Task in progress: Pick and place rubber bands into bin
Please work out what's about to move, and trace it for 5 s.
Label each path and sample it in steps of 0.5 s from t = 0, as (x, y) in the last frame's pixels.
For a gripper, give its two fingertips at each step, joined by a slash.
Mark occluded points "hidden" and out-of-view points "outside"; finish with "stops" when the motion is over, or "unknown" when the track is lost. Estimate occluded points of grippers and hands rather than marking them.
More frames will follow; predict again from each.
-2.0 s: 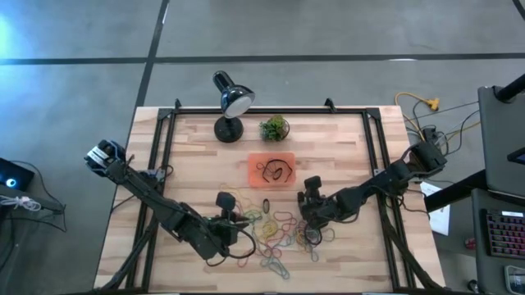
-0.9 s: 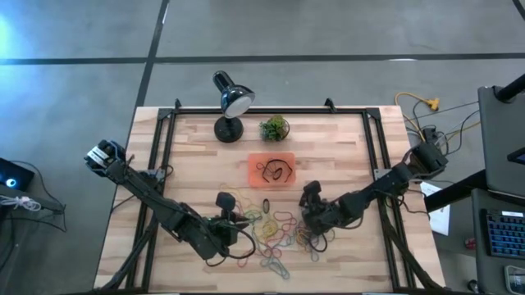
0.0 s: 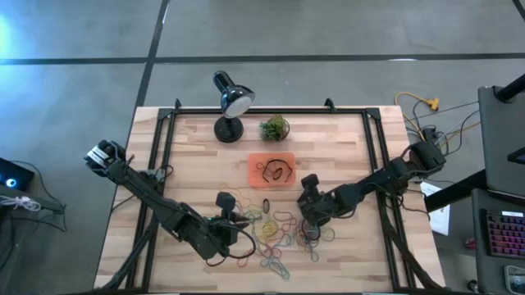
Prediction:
black hair tie: (300, 202) (299, 199) (290, 193) (282, 170) stops
robot's left gripper: (249, 219)/(249, 222) (249, 219)/(249, 222) (249, 219)/(249, 222) (249, 219)/(249, 222) (249, 218)/(248, 222) (236, 214)/(236, 218) (235, 221)/(235, 224) (233, 216)/(233, 219) (237, 219)/(237, 222) (237, 219)/(237, 221) (236, 217)/(236, 217)
robot's right gripper: (304, 199)/(303, 194) (304, 196)/(304, 196) (293, 187)/(293, 187) (283, 162)/(283, 162) (282, 164)/(282, 160) (289, 182)/(289, 176) (299, 214)/(298, 209) (301, 220)/(301, 217) stops

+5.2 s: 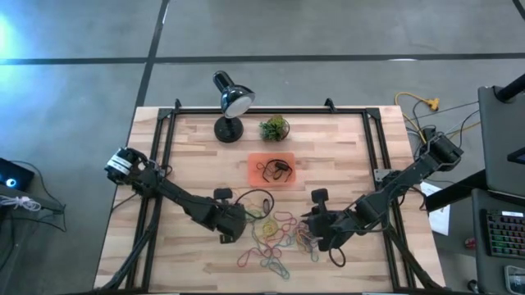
red rubber band: hidden hidden (249, 197) hidden hidden hidden hidden hidden hidden (258, 170) (258, 170)
robot's left gripper: (235, 215)/(235, 215) (240, 207)/(240, 207) (253, 188)/(253, 188) (262, 166)/(262, 166) (266, 154)/(266, 154) (266, 163)/(266, 163) (267, 163)/(267, 163) (269, 166)/(269, 167) (265, 164)/(264, 168) (248, 194)/(248, 199) (241, 204)/(241, 209)
robot's right gripper: (303, 219)/(303, 216) (303, 218)/(303, 215) (303, 216)/(303, 213) (303, 216)/(303, 213) (303, 216)/(303, 213) (303, 216)/(303, 213) (303, 216)/(303, 213) (303, 216)/(303, 213) (312, 211)/(312, 209) (322, 221)/(322, 218) (325, 222)/(325, 219)

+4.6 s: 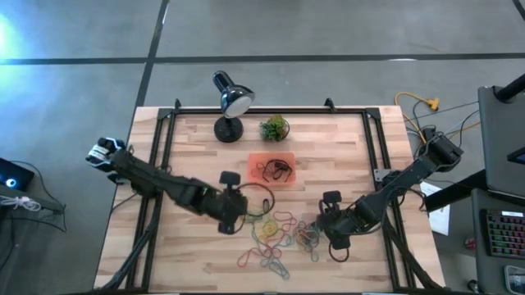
thick black hair tie: (321, 221) (321, 221) (321, 221) (320, 221) (317, 216) (309, 199) (297, 182) (285, 164) (281, 162) (284, 167) (285, 169)
robot's left gripper: (245, 199)/(245, 205) (240, 204)/(240, 209) (239, 204)/(239, 209) (240, 204)/(239, 209) (239, 204)/(239, 209) (240, 203)/(240, 208) (241, 203)/(241, 208) (241, 203)/(241, 208) (241, 203)/(241, 208) (243, 204)/(243, 209) (256, 215)/(255, 220)
robot's right gripper: (324, 222)/(323, 219) (324, 223)/(323, 220) (322, 223)/(322, 220) (324, 221)/(324, 219) (323, 213)/(323, 213) (310, 190)/(310, 190) (290, 167)/(290, 167) (285, 156)/(285, 156) (284, 158)/(284, 157) (282, 164)/(283, 159) (292, 187)/(292, 183)

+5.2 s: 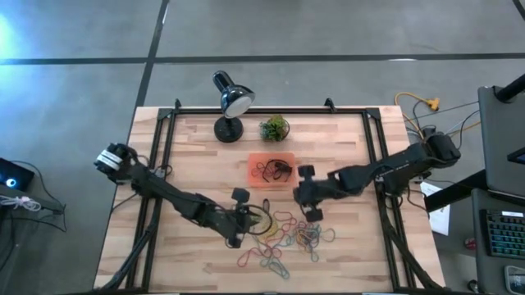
robot's left gripper: (260, 215)/(259, 220) (269, 210)/(268, 214) (268, 207)/(268, 211) (267, 208)/(266, 212) (267, 209)/(266, 214) (264, 207)/(264, 210) (266, 207)/(266, 207) (269, 191)/(269, 191) (269, 173)/(269, 173) (269, 171)/(269, 175) (257, 174)/(258, 178)
robot's right gripper: (295, 199)/(294, 195) (303, 223)/(302, 220) (306, 226)/(305, 223) (305, 225)/(305, 222) (306, 224)/(305, 222) (305, 223)/(304, 220) (305, 223)/(305, 220) (306, 221)/(305, 218) stops

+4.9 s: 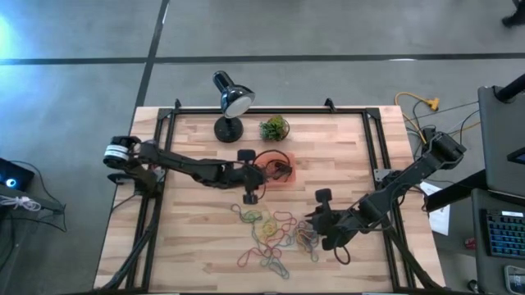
yellow rubber band: (302, 238) (302, 238) (302, 238) (302, 238) (302, 237) (306, 233) (310, 225) (314, 223) (315, 223) (311, 226) (310, 227)
robot's left gripper: (262, 173)/(263, 177) (244, 190)/(244, 194) (241, 204)/(241, 208) stops
robot's right gripper: (306, 219)/(306, 216) (313, 228)/(313, 225) (310, 235)/(309, 233) (308, 231)/(308, 229) (309, 230)/(308, 228) (310, 227)/(310, 227) (314, 216)/(314, 216) (319, 215)/(319, 213) (317, 219)/(317, 212) (312, 226)/(312, 221) (312, 224)/(312, 221)

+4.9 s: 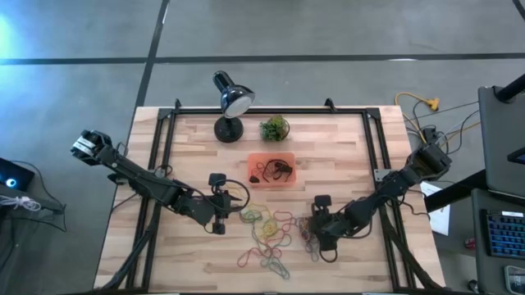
yellow rubber band: (310, 227) (309, 227) (308, 227) (308, 227) (308, 227) (310, 225) (308, 223) (307, 211) (290, 184) (277, 171) (276, 168)
robot's right gripper: (312, 224)/(312, 221) (311, 222)/(311, 221) (311, 222)/(310, 220) (311, 223)/(311, 221) (311, 222)/(311, 222) (309, 219)/(309, 219) (305, 216)/(305, 216) (302, 205)/(302, 205) (289, 170)/(289, 170) (272, 157)/(272, 157) (273, 162)/(273, 160)

